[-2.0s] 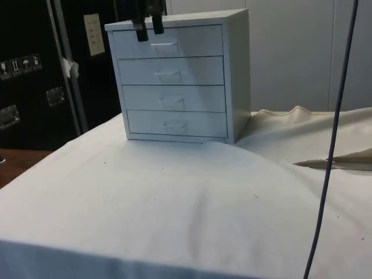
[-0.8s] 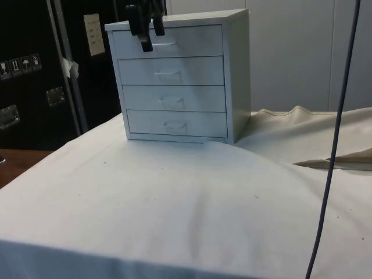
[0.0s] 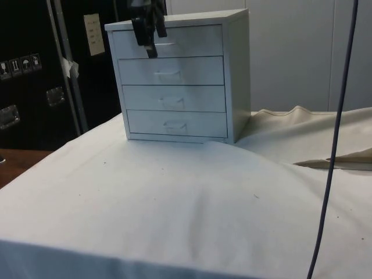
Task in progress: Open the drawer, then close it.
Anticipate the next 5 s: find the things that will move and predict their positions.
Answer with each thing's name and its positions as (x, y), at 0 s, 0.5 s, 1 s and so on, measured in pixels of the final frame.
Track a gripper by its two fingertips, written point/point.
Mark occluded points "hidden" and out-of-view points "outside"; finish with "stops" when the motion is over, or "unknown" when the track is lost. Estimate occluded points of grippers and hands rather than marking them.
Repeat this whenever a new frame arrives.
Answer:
white metal drawer: (168, 42) (168, 42) (168, 42) (168, 42) (167, 42) (166, 43) (162, 45) (157, 48) (151, 51) (150, 55) (150, 59)
black robot gripper: (153, 57)/(163, 37) (153, 61)/(163, 40) (152, 64)/(162, 42) (154, 63)/(161, 44) (155, 60)/(160, 45) (156, 54)/(158, 47) (151, 54)/(153, 49) (142, 58)/(144, 53) (131, 62)/(133, 57) (126, 65)/(129, 59) (122, 67)/(126, 60)

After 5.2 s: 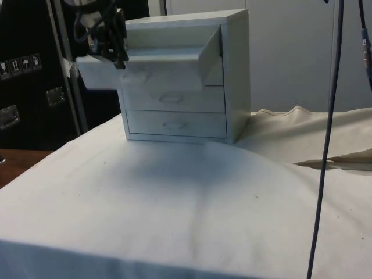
white metal drawer: (150, 61) (151, 62) (152, 63) (152, 63) (152, 63) (152, 63) (153, 61) (153, 58) (154, 54) (155, 51) (157, 47)
black robot gripper: (120, 68)/(124, 60) (115, 77)/(125, 54) (112, 92)/(126, 59) (113, 109)/(128, 76) (119, 109)/(129, 85) (126, 98)/(130, 88) (129, 88)/(131, 84) (130, 73)/(132, 69) (133, 61)/(134, 57) (135, 52)/(137, 49) (138, 46)/(140, 42)

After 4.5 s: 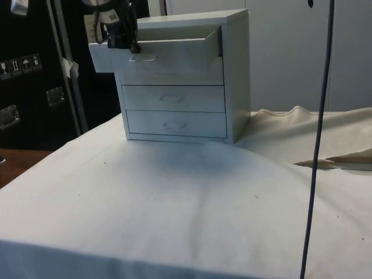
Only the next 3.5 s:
white metal drawer: (155, 51) (157, 47) (160, 45) (164, 43) (166, 42) stops
black robot gripper: (135, 52)/(137, 49) (138, 46)/(140, 42) (144, 42)/(145, 38) (150, 40)/(152, 37) (151, 37)/(153, 34) (150, 36)/(152, 32) (144, 45)/(146, 41) (139, 52)/(141, 48)

